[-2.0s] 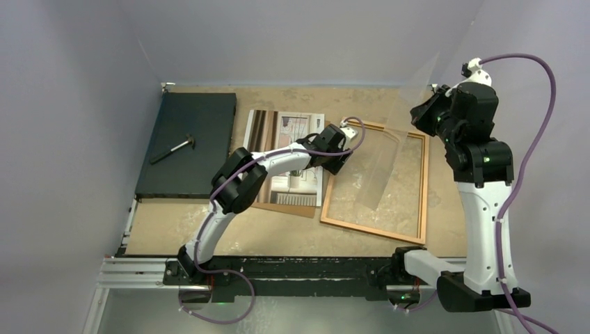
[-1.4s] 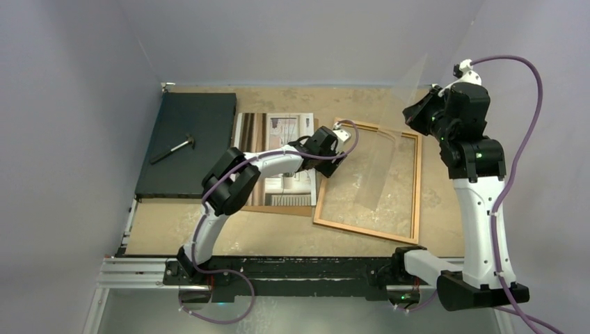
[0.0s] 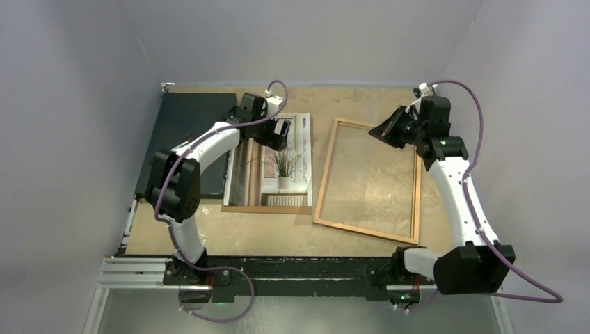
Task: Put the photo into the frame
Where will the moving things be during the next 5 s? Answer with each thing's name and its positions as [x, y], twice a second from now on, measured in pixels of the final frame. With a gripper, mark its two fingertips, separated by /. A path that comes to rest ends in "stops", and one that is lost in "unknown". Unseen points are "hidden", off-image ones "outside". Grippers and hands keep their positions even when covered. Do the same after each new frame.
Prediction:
clear plastic sheet: [371, 152] [367, 168] [362, 176] [358, 186] [354, 190] [350, 190] [356, 180] [370, 162] [369, 164] stops
robot's left gripper: [267, 137]/[287, 146] [287, 150]/[301, 166] [282, 149]/[295, 165] [284, 148]/[296, 164] [284, 149]/[296, 164] [283, 148]/[296, 163] [284, 148]/[297, 165] [287, 135]/[302, 153] [294, 146]/[308, 163] [297, 148]/[310, 164] [302, 149]/[314, 165]
robot's right gripper: [371, 131]/[371, 131] [381, 158]/[381, 158] [387, 172]/[387, 172] [377, 180]/[378, 181] [367, 184]/[373, 191] [359, 185]/[364, 191] [368, 168]/[368, 168] [384, 147]/[384, 147] [393, 152]/[393, 152] [397, 145]/[397, 145] [399, 145]/[399, 145]

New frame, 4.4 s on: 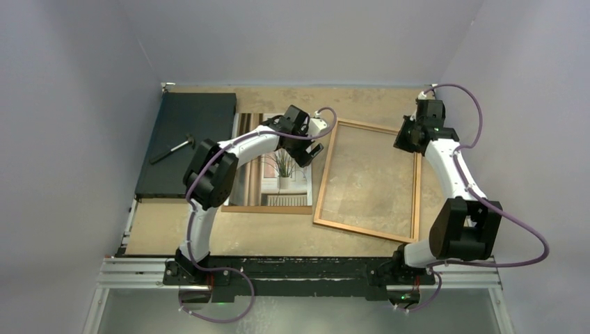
robot's left gripper: [296, 148]/[310, 164] [301, 149]/[314, 164] [306, 157]/[317, 172] [305, 157]/[317, 172] [305, 157]/[316, 172] [305, 158]/[316, 174] [305, 159]/[316, 175] [307, 159]/[317, 175] [305, 164]/[315, 179] stops
robot's right gripper: [396, 145]/[396, 145] [399, 145]/[399, 145] [391, 148]/[394, 149] [383, 155]/[390, 159] [384, 161]/[388, 164] [388, 153]/[388, 153] [394, 153]/[394, 153] [387, 152]/[392, 154] [374, 162]/[385, 170] [371, 168]/[383, 179] [374, 168]/[385, 178]

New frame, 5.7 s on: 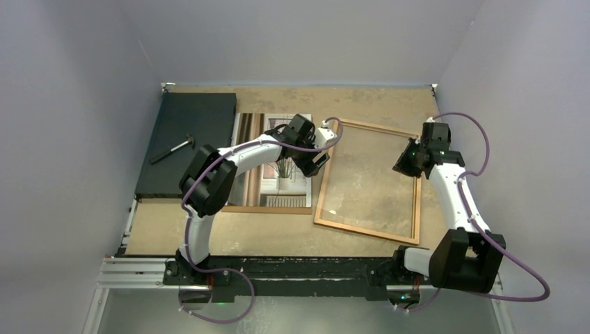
robot's left gripper: [306, 158]/[317, 173] [308, 154]/[319, 168] [305, 160]/[316, 173] [306, 161]/[317, 174] [312, 164]/[322, 177] [316, 161]/[326, 175] [319, 158]/[330, 173] [319, 150]/[330, 163] [312, 142]/[325, 155] [309, 147]/[323, 160] [298, 146]/[310, 157]
robot's right gripper: [395, 168]/[395, 168] [398, 169]/[398, 169] [395, 167]/[395, 167] [388, 165]/[388, 165] [393, 165]/[393, 165] [395, 166]/[395, 166] [396, 165]/[396, 165] [395, 164]/[395, 164] [389, 159]/[389, 159] [388, 156]/[388, 156] [387, 155]/[387, 155]

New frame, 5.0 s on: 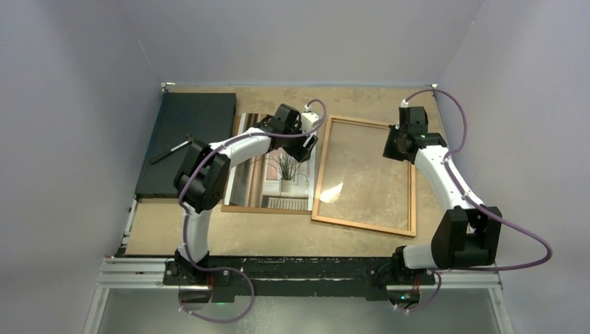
robot's left gripper: [298, 148]/[309, 158] [298, 159]/[308, 171] [304, 164]/[313, 177] [304, 165]/[312, 177] [306, 172]/[313, 185] [307, 175]/[313, 187] [307, 170]/[315, 186] [306, 140]/[318, 154] [312, 155]/[320, 166] [309, 158]/[317, 168] [309, 159]/[315, 166]
robot's right gripper: [386, 155]/[386, 155] [385, 157]/[385, 157] [389, 159]/[389, 159] [392, 160]/[392, 160] [390, 161]/[390, 161] [378, 171]/[384, 173] [384, 166]/[384, 166] [389, 165]/[389, 165] [385, 166]/[386, 166] [389, 158]/[393, 160] [382, 160]/[383, 161]

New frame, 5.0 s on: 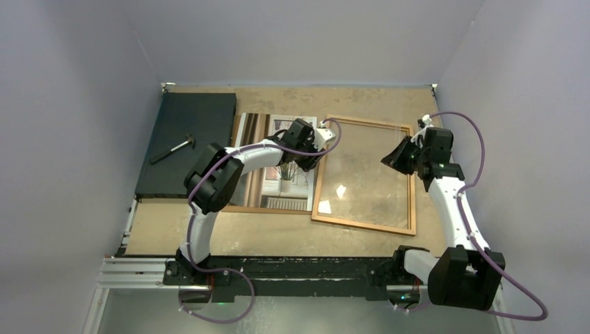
robot's right gripper: [382, 160]/[383, 160] [377, 151]/[377, 152] [374, 145]/[374, 145] [375, 147]/[376, 147] [379, 151]/[379, 151] [383, 156]/[384, 156] [386, 159]/[386, 160] [387, 159]/[388, 159] [386, 155]/[386, 155] [385, 146]/[385, 146] [385, 149]/[385, 149]

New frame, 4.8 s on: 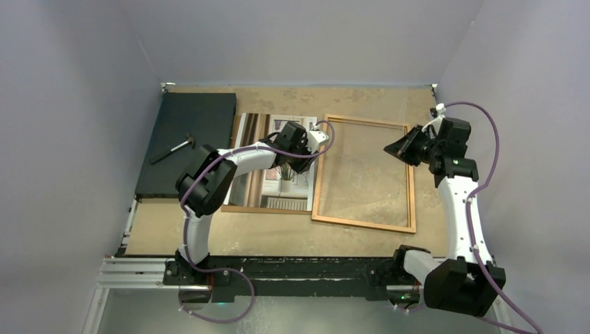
robot's right gripper: [386, 148]/[386, 148] [380, 150]/[380, 150] [377, 152]/[377, 152] [375, 152]/[375, 152] [375, 155]/[375, 155] [377, 158]/[377, 158] [380, 157]/[380, 157] [377, 152]/[377, 152] [377, 151]/[377, 151] [373, 157]/[373, 157] [378, 147]/[378, 147]

